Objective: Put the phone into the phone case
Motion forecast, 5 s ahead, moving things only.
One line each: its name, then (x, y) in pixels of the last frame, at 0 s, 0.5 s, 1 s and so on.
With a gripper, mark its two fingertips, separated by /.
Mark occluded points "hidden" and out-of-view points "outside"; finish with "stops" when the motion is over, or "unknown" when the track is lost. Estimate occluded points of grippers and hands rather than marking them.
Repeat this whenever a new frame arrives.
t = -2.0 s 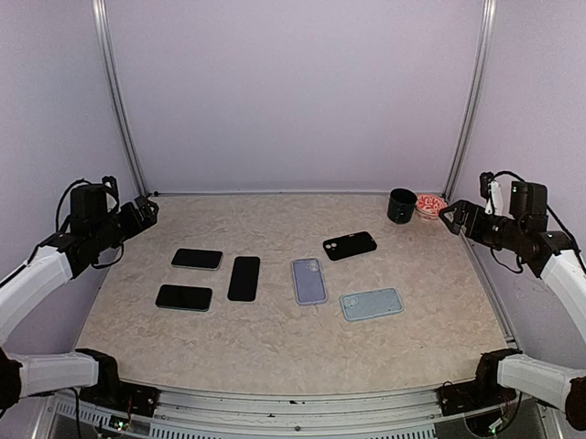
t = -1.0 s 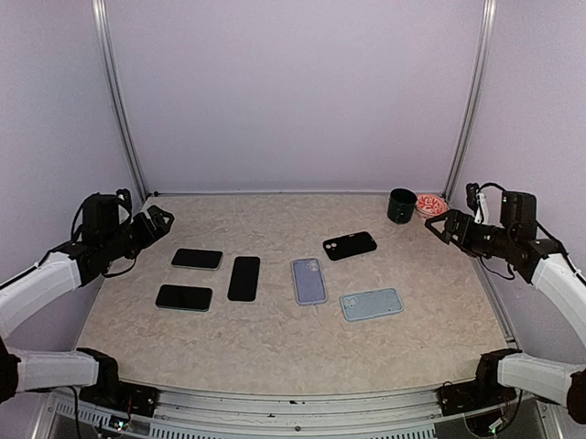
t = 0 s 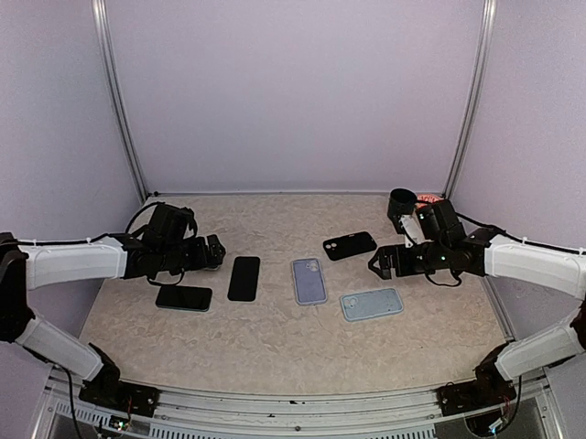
black phone: (244, 278) (244, 278) (244, 278) (244, 278) (244, 278) (244, 278) (243, 278) (242, 278) (242, 280) (243, 283) (257, 283)
robot's left gripper: (192, 260)/(224, 251) (203, 269)/(235, 263) (220, 267)/(254, 265) (223, 278)/(258, 280) (223, 285)/(258, 287) (223, 282)/(257, 285) (226, 283)/(257, 286) (228, 283)/(254, 286) (229, 283)/(254, 286) (229, 287)/(254, 290) (241, 286)/(265, 293)
robot's right gripper: (369, 265)/(400, 261) (352, 272)/(384, 263) (347, 271)/(380, 261) (348, 272)/(381, 262) (348, 275)/(381, 264) (349, 278)/(381, 267) (349, 277)/(382, 266) (348, 276)/(381, 265) (344, 271)/(376, 260) (327, 265)/(358, 255) (313, 272)/(340, 266)

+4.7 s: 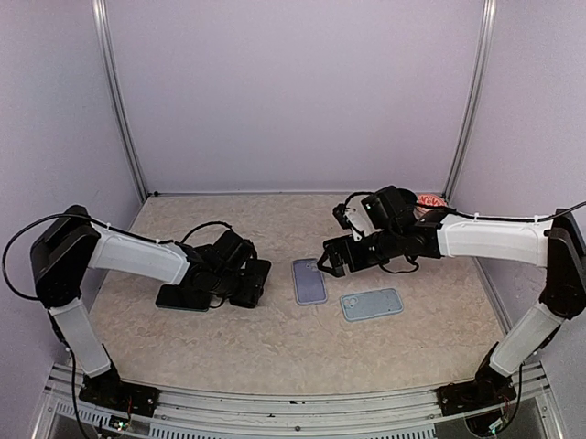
black phone: (250, 284) (264, 282) (277, 289) (282, 292) (286, 295) (291, 298) (296, 296) (308, 274) (319, 254) (310, 254) (300, 261)
robot's left gripper: (236, 287)/(261, 292) (247, 284)/(272, 294) (260, 291)/(284, 306) (272, 291)/(294, 310) (273, 295)/(295, 315) (275, 294)/(297, 314) (270, 282)/(302, 304) (261, 264)/(288, 271) (267, 269)/(285, 269) (281, 269)/(290, 267) (286, 267)/(290, 264)
robot's right gripper: (318, 266)/(347, 258) (306, 271)/(332, 267) (300, 272)/(323, 273) (297, 278)/(313, 280) (300, 284)/(307, 286) (301, 284)/(303, 285) (307, 280)/(309, 281) (323, 265)/(325, 266) (337, 247)/(338, 246) (327, 250)/(328, 250) (320, 256)/(320, 255)

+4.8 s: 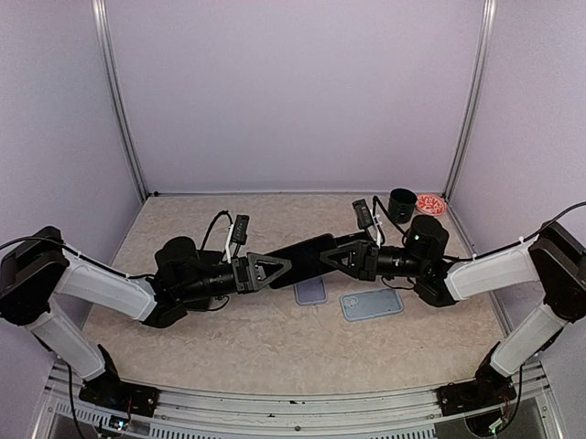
black phone: (300, 261) (298, 262) (296, 264) (294, 266) (291, 267) (284, 270) (272, 269) (262, 270) (257, 273) (252, 274) (247, 275)
robot's left gripper: (284, 267)/(290, 264) (288, 270)/(291, 267) (289, 271)/(291, 269) (289, 273)/(291, 272) (288, 275)/(289, 275) (280, 276)/(281, 276) (270, 274)/(271, 274) (262, 274)/(263, 273) (253, 276)/(254, 276) (246, 276)/(248, 275) (247, 279)/(248, 279)
robot's right gripper: (321, 256)/(321, 256) (317, 258)/(317, 257) (315, 259)/(315, 259) (315, 261)/(315, 260) (315, 260)/(316, 258) (317, 245)/(325, 235) (317, 238)/(330, 227) (318, 236)/(330, 226) (305, 253)/(313, 244) (303, 261)/(309, 253) (306, 262)/(313, 255)

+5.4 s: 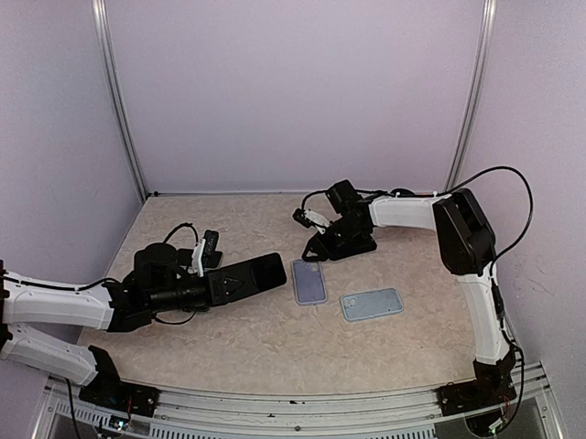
black phone: (248, 277) (248, 279) (248, 282) (243, 284) (239, 286) (237, 287) (238, 289) (255, 288) (267, 285) (277, 282) (279, 280)
lavender phone case: (309, 282) (309, 283) (297, 275) (298, 276) (298, 276) (295, 282) stops
robot's left gripper: (248, 281)/(249, 281) (248, 283)/(250, 283) (249, 286)/(250, 286) (245, 288)/(247, 288) (242, 289)/(243, 288) (241, 289)/(242, 289) (241, 292)/(242, 291) (254, 291)/(256, 290) (264, 289)/(266, 288) (275, 286)/(277, 285) (278, 285)/(280, 284)
robot's right gripper: (305, 258)/(312, 251) (308, 261)/(312, 258) (313, 259)/(313, 259) (326, 258)/(326, 257) (326, 268)/(327, 268) (324, 278)/(327, 278) (316, 286)/(325, 285) (314, 269)/(333, 268) (320, 276)/(341, 275) (320, 276)/(345, 274) (316, 277)/(348, 276)

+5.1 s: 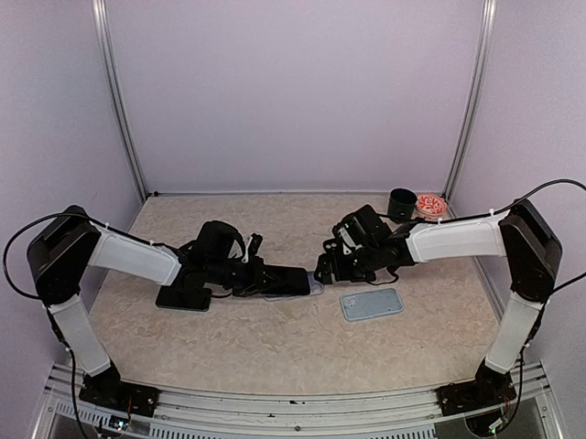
black phone: (280, 280) (285, 279) (286, 279) (287, 280) (287, 282) (287, 283) (287, 284) (287, 285) (289, 286) stops
robot's left gripper: (279, 284)/(281, 283) (284, 282)/(286, 281) (284, 283)/(285, 282) (285, 285)/(287, 283) (285, 285)/(286, 283) (285, 286)/(287, 284) (285, 288)/(286, 286) (285, 289)/(286, 287) (288, 290)/(290, 288) stops
robot's right gripper: (316, 276)/(348, 275) (317, 274)/(349, 273) (317, 274)/(348, 273) (313, 282)/(344, 282) (308, 274)/(338, 275) (305, 273)/(334, 275) (300, 275)/(327, 278) (296, 277)/(320, 281) stops

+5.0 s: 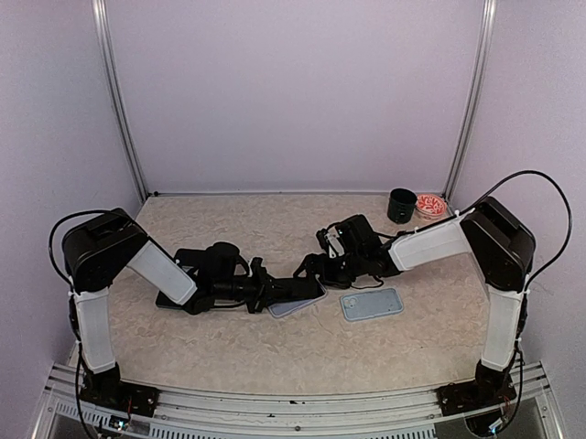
robot's right gripper: (294, 278)/(319, 282) (298, 287)/(324, 290) (294, 290)/(321, 291) (294, 292)/(320, 291) (291, 287)/(316, 286) (291, 287)/(316, 285) (291, 288)/(316, 285) (299, 282)/(322, 280) (306, 280)/(328, 280) (308, 284)/(329, 287) (304, 278)/(319, 284)

